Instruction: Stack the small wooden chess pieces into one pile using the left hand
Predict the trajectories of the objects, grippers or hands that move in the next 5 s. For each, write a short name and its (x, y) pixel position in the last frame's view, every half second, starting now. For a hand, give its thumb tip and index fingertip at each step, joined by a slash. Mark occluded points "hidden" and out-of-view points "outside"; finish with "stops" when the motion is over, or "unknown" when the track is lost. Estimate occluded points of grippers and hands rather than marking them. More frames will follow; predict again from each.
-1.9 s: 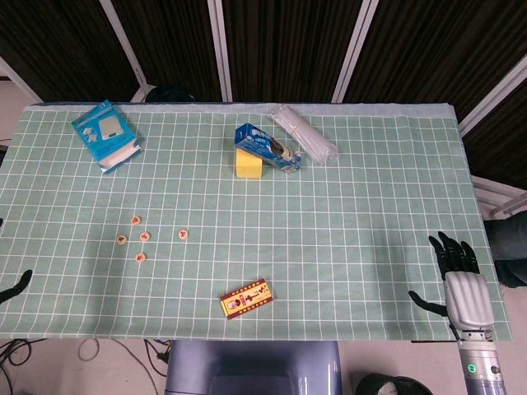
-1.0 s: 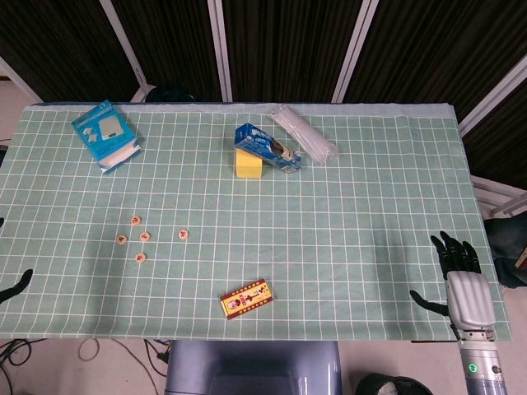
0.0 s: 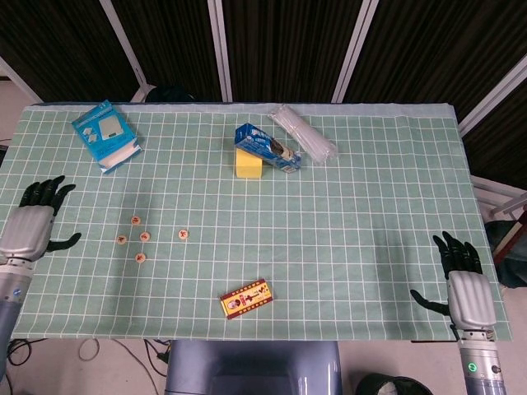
round wooden chess piece: (136, 221) (136, 221) (136, 221) (136, 221) (136, 221) (136, 221) (136, 220) (139, 227) (143, 235) stops
left robot hand: (80, 235)/(75, 186) (107, 227)/(107, 194) (123, 225)/(125, 204) (130, 225)/(133, 208) (133, 226)/(136, 212) (135, 226)/(137, 214) (135, 225)/(137, 214) (137, 232)/(140, 221) (141, 241)/(145, 230) stops
right robot hand: (411, 290)/(434, 236) (413, 288)/(437, 235) (415, 287)/(441, 234) (416, 286)/(443, 233) (417, 285)/(445, 232) stops

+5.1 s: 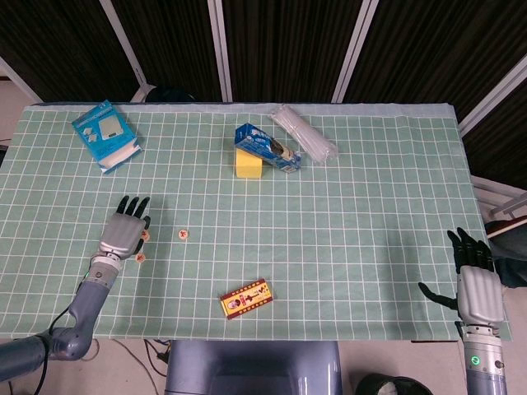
round wooden chess piece: hidden hidden hidden (122, 239) (122, 239) (122, 239) (122, 239) (120, 236) (129, 229) (140, 232) (142, 233)
left robot hand: (142, 239)/(146, 230) (143, 241)/(147, 230) (137, 238)/(144, 221) (117, 243)/(121, 229) (120, 245)/(123, 233) (121, 245)/(124, 234) (122, 244)/(125, 234) (120, 240)/(123, 231) (129, 234)/(133, 224) (138, 237)/(142, 226) (141, 238)/(145, 227)

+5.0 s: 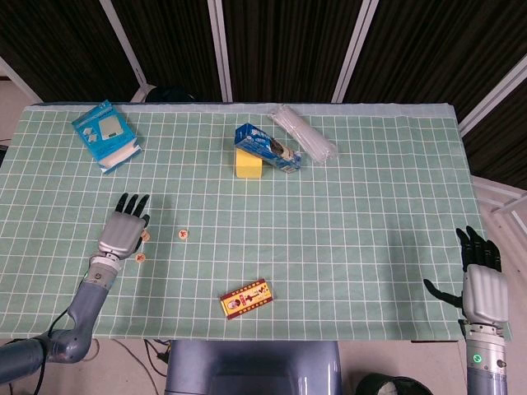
round wooden chess piece: (183, 235) (183, 235) (183, 235) (183, 235) (183, 235) (183, 235) (184, 236) (182, 234) (156, 230) (140, 230) (142, 231)
left robot hand: (141, 238)/(145, 227) (141, 238)/(146, 228) (142, 239)/(146, 227) (151, 239)/(157, 223) (170, 240)/(177, 223) (181, 241)/(187, 228) (182, 241)/(187, 230) (181, 239)/(185, 228) (155, 235)/(159, 225) (140, 235)/(143, 225) (141, 236)/(145, 226)

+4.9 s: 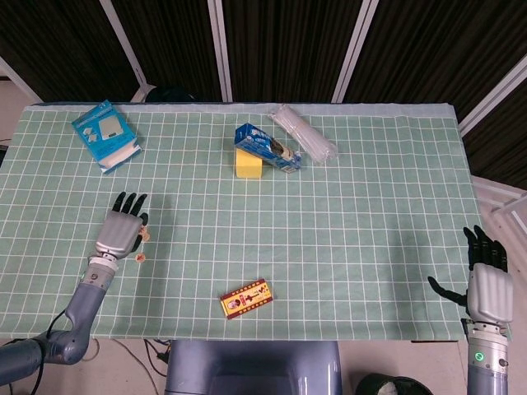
left robot hand: (141, 235)/(144, 225) (143, 237)/(147, 227) (140, 237)/(145, 226) (139, 237)/(144, 224) (122, 244)/(127, 227) (122, 259)/(129, 239) (131, 263)/(138, 244) (136, 263)/(144, 243) stops

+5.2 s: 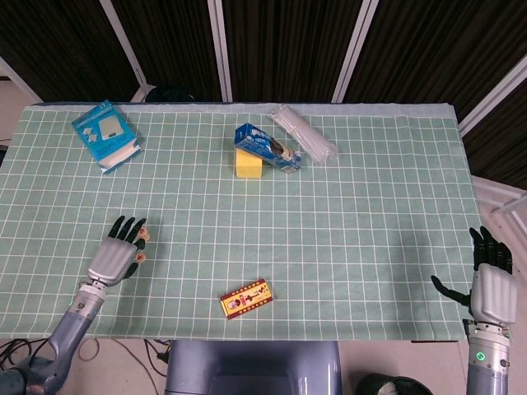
round wooden chess piece: (140, 258) (141, 256) (142, 256) (141, 255) (139, 248) (138, 236) (138, 230) (137, 230) (139, 230) stops
left robot hand: (137, 263)/(142, 249) (137, 261)/(143, 249) (138, 261)/(144, 249) (138, 260)/(144, 250) (137, 253)/(142, 242) (136, 242)/(140, 230) (136, 236)/(140, 225) stops

